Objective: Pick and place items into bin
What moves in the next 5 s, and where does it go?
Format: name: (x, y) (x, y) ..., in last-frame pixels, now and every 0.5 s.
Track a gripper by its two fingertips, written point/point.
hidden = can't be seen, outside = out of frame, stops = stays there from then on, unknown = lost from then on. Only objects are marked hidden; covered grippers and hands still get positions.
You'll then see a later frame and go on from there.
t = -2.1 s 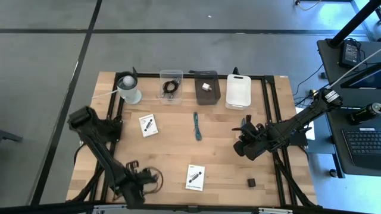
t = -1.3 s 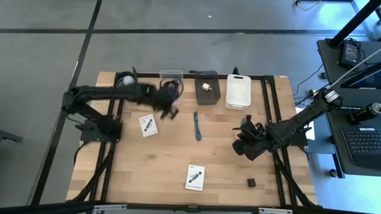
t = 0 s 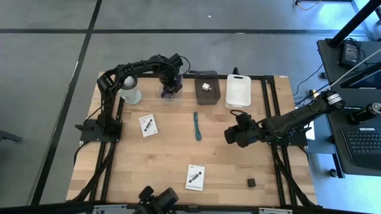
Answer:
black bundled cable: (248, 126) (248, 126) (248, 126) (248, 126) (248, 127) (248, 127) (248, 127) (245, 120) (237, 106) (208, 96) (182, 103)
robot's left gripper: (170, 86)/(172, 87) (172, 81)/(174, 82) (182, 89)/(182, 89) (188, 126)/(189, 126) (175, 135)/(175, 135) (168, 118)/(168, 119) (168, 116)/(168, 116) (171, 109)/(171, 109) (176, 101)/(177, 102) (180, 91)/(181, 99) (181, 95)/(181, 104)
robot's right gripper: (229, 129)/(229, 129) (229, 129)/(229, 129) (231, 131)/(231, 131) (240, 134)/(240, 134) (244, 128)/(248, 127) (249, 123)/(255, 122) (246, 134)/(253, 134) (250, 131)/(252, 131) (242, 116)/(245, 115) (205, 104)/(207, 102) (183, 114)/(184, 111)

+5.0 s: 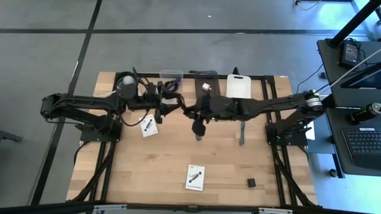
black bundled cable: (182, 103) (179, 106) (178, 100) (169, 88) (169, 85) (171, 87) (172, 84) stops
robot's left gripper: (181, 95)/(181, 104) (181, 98)/(181, 104) (180, 92)/(180, 93) (173, 76)/(173, 77) (171, 72)/(172, 72) (174, 78)/(176, 79) (169, 76)/(171, 77) (170, 79)/(173, 80) (167, 78)/(173, 78) (165, 62)/(172, 64) (169, 68)/(175, 70)
robot's right gripper: (183, 114)/(184, 111) (178, 114)/(179, 110) (178, 107)/(180, 103) (181, 97)/(187, 91) (183, 94)/(190, 89) (188, 98)/(194, 93) (193, 100)/(198, 91) (200, 102)/(202, 93) (201, 106)/(203, 97) stops

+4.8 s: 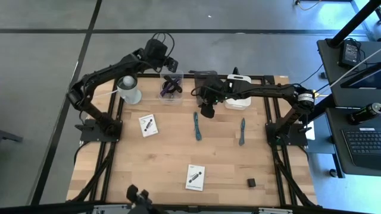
robot's left gripper: (168, 58)/(175, 61) (176, 87)/(178, 89) (174, 120)/(174, 120) (171, 139)/(171, 139) (177, 152)/(177, 152) (186, 167)/(186, 167) (188, 174)/(188, 174) stops
robot's right gripper: (199, 107)/(201, 99) (200, 107)/(203, 98) (208, 119)/(209, 116) (212, 148)/(212, 148) (234, 170)/(234, 170) (241, 183)/(241, 183) (217, 177)/(217, 177) (207, 170)/(208, 169) (203, 176)/(207, 174) stops

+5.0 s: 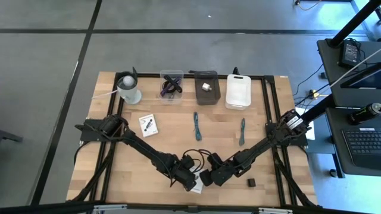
white product box: (195, 180) (197, 180) (198, 180) (197, 178) (197, 177) (199, 172) (203, 164) (214, 132) (231, 92) (238, 85) (237, 90)
robot's left gripper: (186, 173)/(186, 173) (187, 173)/(187, 173) (187, 173)/(187, 173) (187, 172)/(187, 172) (187, 171)/(187, 171) (187, 169)/(187, 169) (176, 154)/(178, 157) (171, 132)/(171, 133) (178, 124)/(178, 124) (178, 109)/(178, 109) (177, 106)/(177, 106)
robot's right gripper: (202, 178)/(207, 175) (202, 177)/(207, 175) (200, 176)/(205, 174) (196, 164)/(201, 162) (193, 175)/(197, 172) (195, 176)/(197, 175) (198, 172)/(199, 171) (211, 132)/(212, 131) (231, 88)/(232, 88) (238, 82)/(239, 82) (236, 88)/(237, 88)

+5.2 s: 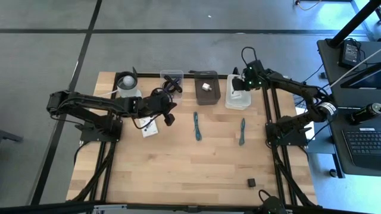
gray-blue bundled cable: (242, 131) (242, 131) (242, 131) (242, 131) (242, 131) (242, 131) (242, 131) (242, 131) (242, 131) (237, 126) (212, 97)
robot's left gripper: (177, 104)/(177, 104) (178, 104)/(178, 104) (178, 104)/(178, 104) (178, 105)/(178, 105) (178, 107)/(178, 107) (164, 101)/(164, 101) (161, 105)/(161, 105) (160, 107)/(160, 107) (162, 105)/(162, 105) (164, 102)/(164, 102) (176, 92)/(176, 96)
robot's right gripper: (235, 87)/(237, 87) (235, 88)/(238, 88) (240, 81)/(244, 80) (246, 75)/(251, 74) (253, 88)/(256, 88) (235, 110)/(236, 110) (238, 123)/(239, 123) (242, 137)/(249, 137) (240, 140)/(248, 141) (236, 137)/(237, 137) (216, 100)/(216, 100)

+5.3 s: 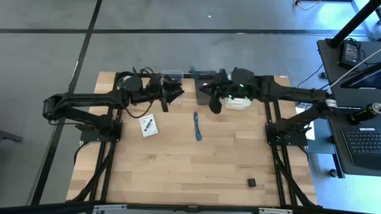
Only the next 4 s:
gray-blue bundled cable: (197, 80) (186, 87) (185, 87) (176, 83) (165, 77) (167, 86) (169, 87) stops
robot's left gripper: (182, 84)/(183, 91) (186, 78)/(188, 85) (186, 79)/(187, 80) (183, 69)/(183, 69) (168, 72)/(168, 72) (170, 82)/(171, 82) (170, 83)/(172, 83) (167, 77)/(171, 77) (168, 72)/(171, 74)
robot's right gripper: (199, 89)/(199, 89) (189, 97)/(189, 97) (190, 94)/(190, 94) (190, 87)/(191, 83) (193, 77)/(195, 74) (192, 80)/(195, 77) (193, 82)/(196, 78) (195, 84)/(197, 80) (199, 87)/(201, 82)

